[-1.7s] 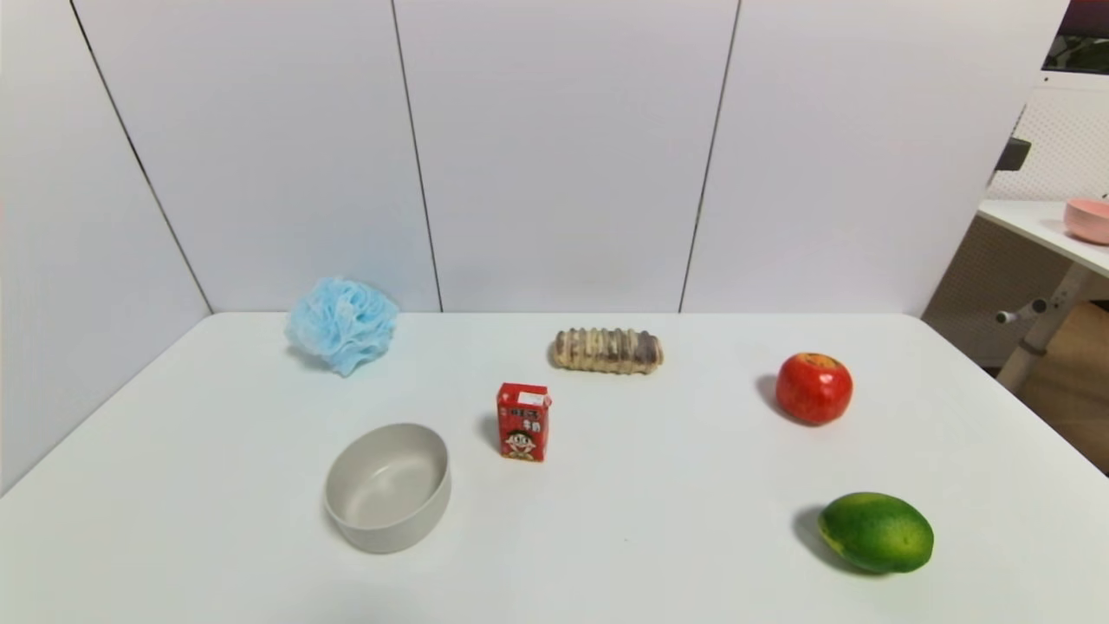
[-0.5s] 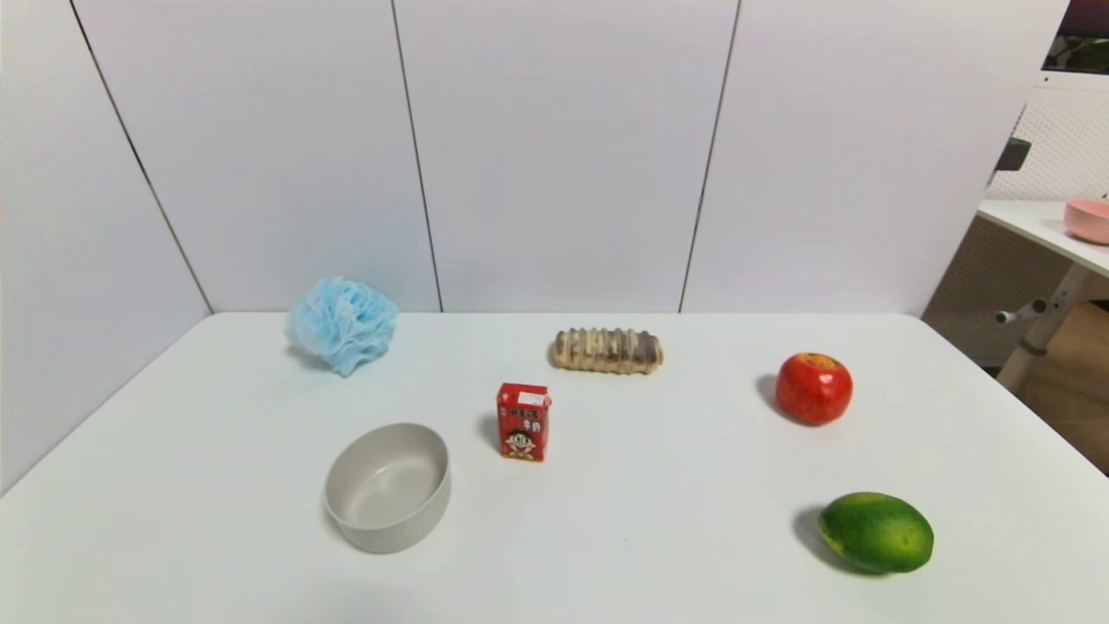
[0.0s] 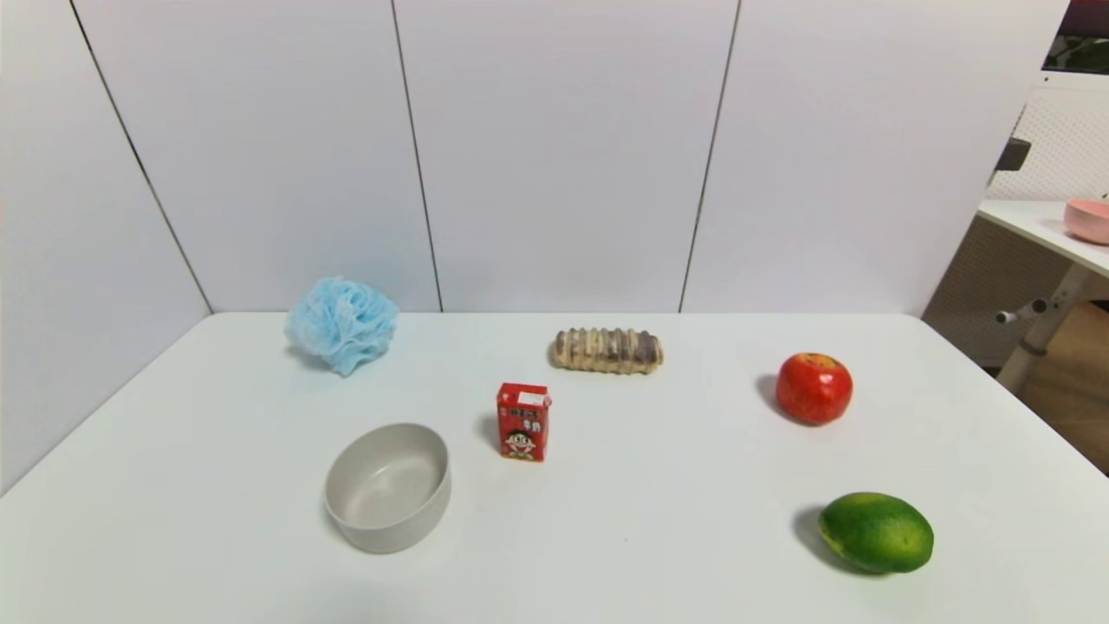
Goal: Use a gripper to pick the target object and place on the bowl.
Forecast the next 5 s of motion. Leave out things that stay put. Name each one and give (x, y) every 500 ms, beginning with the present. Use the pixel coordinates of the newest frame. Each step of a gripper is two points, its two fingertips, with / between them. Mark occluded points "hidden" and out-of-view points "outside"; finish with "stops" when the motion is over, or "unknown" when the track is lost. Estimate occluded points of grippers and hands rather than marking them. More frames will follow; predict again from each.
robot's left gripper: outside outside (4, 452)/(113, 495) (39, 430)/(149, 466) (130, 289)/(232, 319) (229, 278)/(313, 300) (280, 269)/(352, 287) (292, 280)/(358, 294) (299, 297)/(362, 307) (309, 298)/(369, 307) (326, 314)/(382, 322)

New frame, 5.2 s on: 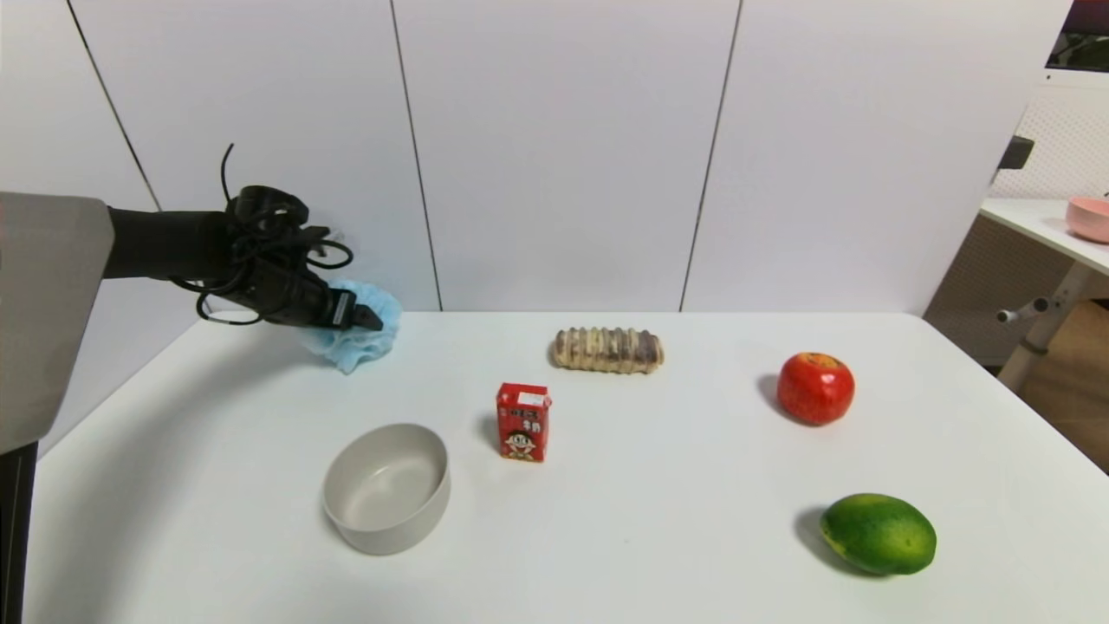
blue mesh bath sponge: (350, 324) (355, 320) (333, 321) (296, 325) (259, 328) (282, 357) (330, 432) (360, 437) stops
robot's left gripper: (327, 316)/(383, 324) (342, 319)/(370, 323) (345, 315)/(353, 316) (317, 298)/(326, 299) (248, 319)/(258, 321) (252, 356)/(262, 361) (312, 441)/(320, 448) (345, 438)/(353, 445) (343, 421)/(380, 452) (314, 339)/(373, 377) (200, 292)/(280, 326)

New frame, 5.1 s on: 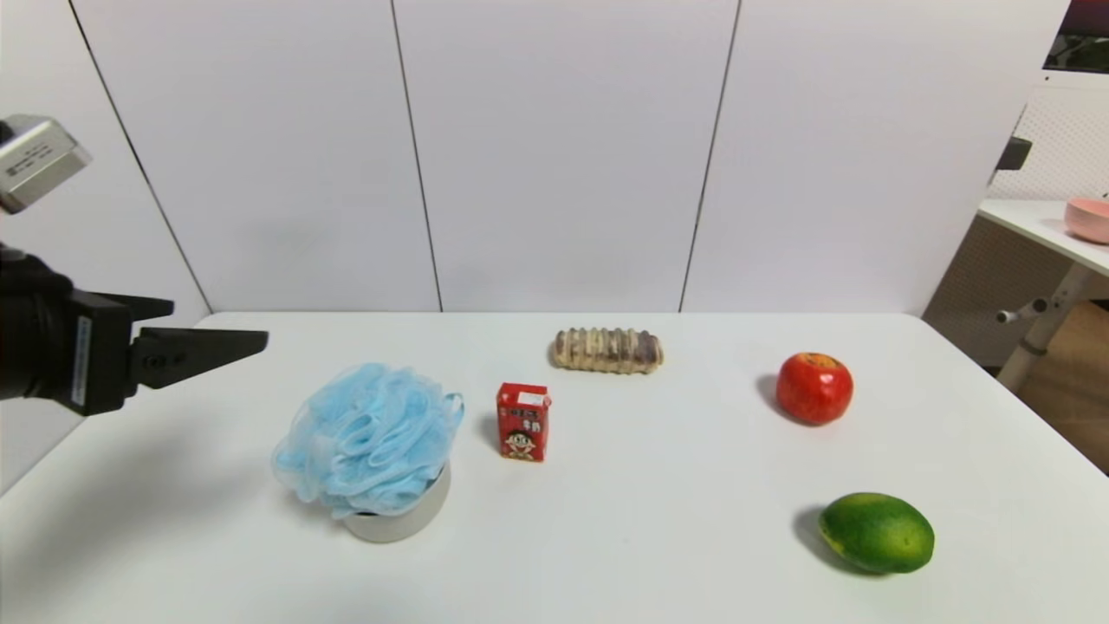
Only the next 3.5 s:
robot's left gripper: (177, 300)/(261, 334) outside/(93, 428) outside/(6, 557) outside outside outside stops

